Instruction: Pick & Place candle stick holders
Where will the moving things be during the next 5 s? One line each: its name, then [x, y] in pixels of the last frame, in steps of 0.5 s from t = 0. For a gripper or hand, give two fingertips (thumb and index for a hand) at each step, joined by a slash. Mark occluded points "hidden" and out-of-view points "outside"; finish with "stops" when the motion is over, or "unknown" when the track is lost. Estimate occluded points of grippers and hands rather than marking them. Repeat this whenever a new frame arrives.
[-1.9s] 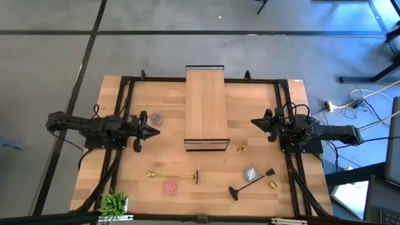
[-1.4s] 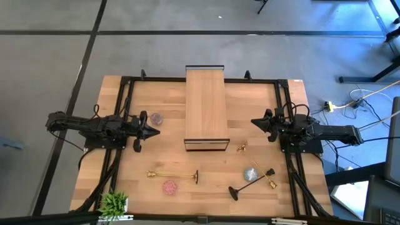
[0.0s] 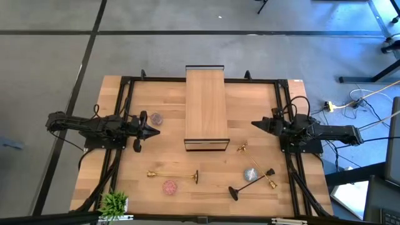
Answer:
robot's left gripper: [160, 133]/[160, 133] [158, 118]/[158, 119] [131, 98]/[131, 98] [156, 117]/[155, 118] [163, 113]/[165, 123] [155, 118]/[158, 127] [158, 116]/[162, 124] [184, 148]/[184, 154] [192, 153]/[192, 153] [189, 141]/[189, 141] [188, 140]/[188, 140]
robot's right gripper: [252, 122]/[252, 122] [255, 111]/[255, 111] [257, 109]/[257, 109] [259, 108]/[259, 108] [259, 108]/[259, 108] [259, 107]/[259, 107] [262, 101]/[262, 101] [261, 107]/[258, 107] [259, 110]/[256, 109] stops

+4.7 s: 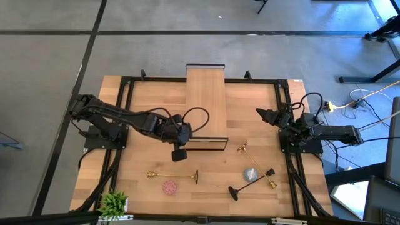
robot's left gripper: [189, 139]/[189, 139] [187, 144]/[187, 144] [167, 101]/[167, 101] [159, 100]/[159, 100] [157, 116]/[157, 116] [157, 112]/[162, 115] [152, 116]/[160, 121] stops

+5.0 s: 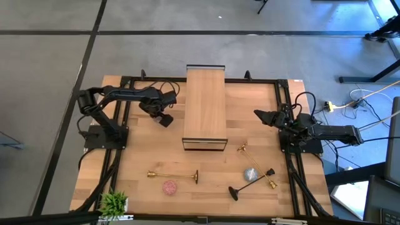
purple glass candle holder: [157, 118] [158, 118] [158, 117] [158, 116] [161, 111] [166, 103] hidden [203, 98] stops
robot's left gripper: [153, 115]/[163, 122] [155, 114]/[165, 122] [153, 118]/[162, 125] [154, 118]/[162, 124] [157, 109]/[165, 116] [179, 97]/[186, 104] [198, 98]/[200, 109] [202, 94]/[204, 106] [204, 98]/[205, 109] stops

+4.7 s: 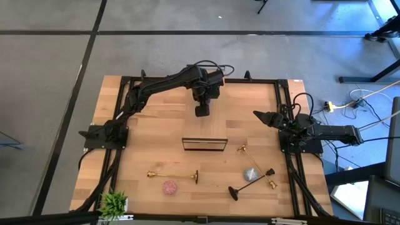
robot's left gripper: [203, 100]/[204, 111] [202, 99]/[203, 111] [202, 99]/[202, 110] [201, 98]/[202, 110] [201, 97]/[202, 109] [200, 96]/[202, 111] [195, 89]/[199, 105] [194, 111]/[196, 126] [194, 128]/[194, 143] [188, 153]/[188, 158] [180, 167]/[180, 167]
robot's right gripper: [255, 112]/[254, 112] [255, 112]/[253, 112] [255, 112]/[253, 112] [255, 112]/[253, 112] [255, 112]/[253, 112] [254, 112]/[253, 112] [254, 113]/[253, 112] [254, 114]/[253, 114] [254, 114]/[253, 114] [254, 114]/[252, 114] [266, 119]/[261, 118]

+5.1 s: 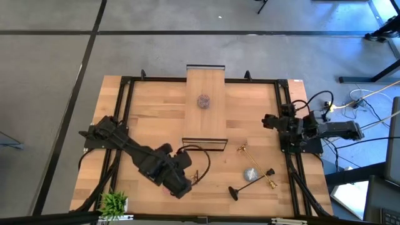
robot's left gripper: [181, 169]/[181, 169] [187, 157]/[187, 157] [181, 152]/[181, 152] [178, 154]/[178, 154] [175, 147]/[175, 147] stops
robot's right gripper: [266, 122]/[261, 121] [259, 160]/[257, 158] [251, 160]/[253, 158] [249, 157]/[251, 156] [256, 164]/[257, 160] [254, 160]/[257, 155] [253, 156]/[256, 152] [252, 156]/[257, 152] [251, 161]/[256, 156] stops

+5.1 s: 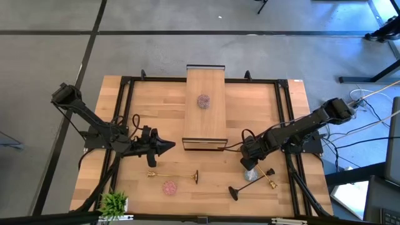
person's hand: outside outside outside outside outside outside outside [81, 49]/[93, 54] [63, 81]/[73, 82] outside outside
robot's left gripper: [176, 145]/[176, 145] [176, 145]/[176, 145] [176, 145]/[176, 145] [176, 145]/[176, 145] [176, 145]/[176, 145] [176, 147]/[176, 147] [176, 149]/[176, 149] [181, 146]/[181, 146] [194, 156]/[194, 156] [199, 165]/[199, 165] [187, 169]/[187, 169]
robot's right gripper: [251, 162]/[256, 158] [251, 163]/[256, 159] [252, 164]/[256, 159] [252, 163]/[256, 159] [247, 164]/[250, 160] [258, 184]/[254, 179] [257, 177]/[254, 174] [264, 159]/[261, 157] [262, 156]/[258, 155] [263, 160]/[257, 158] [263, 165]/[255, 164]

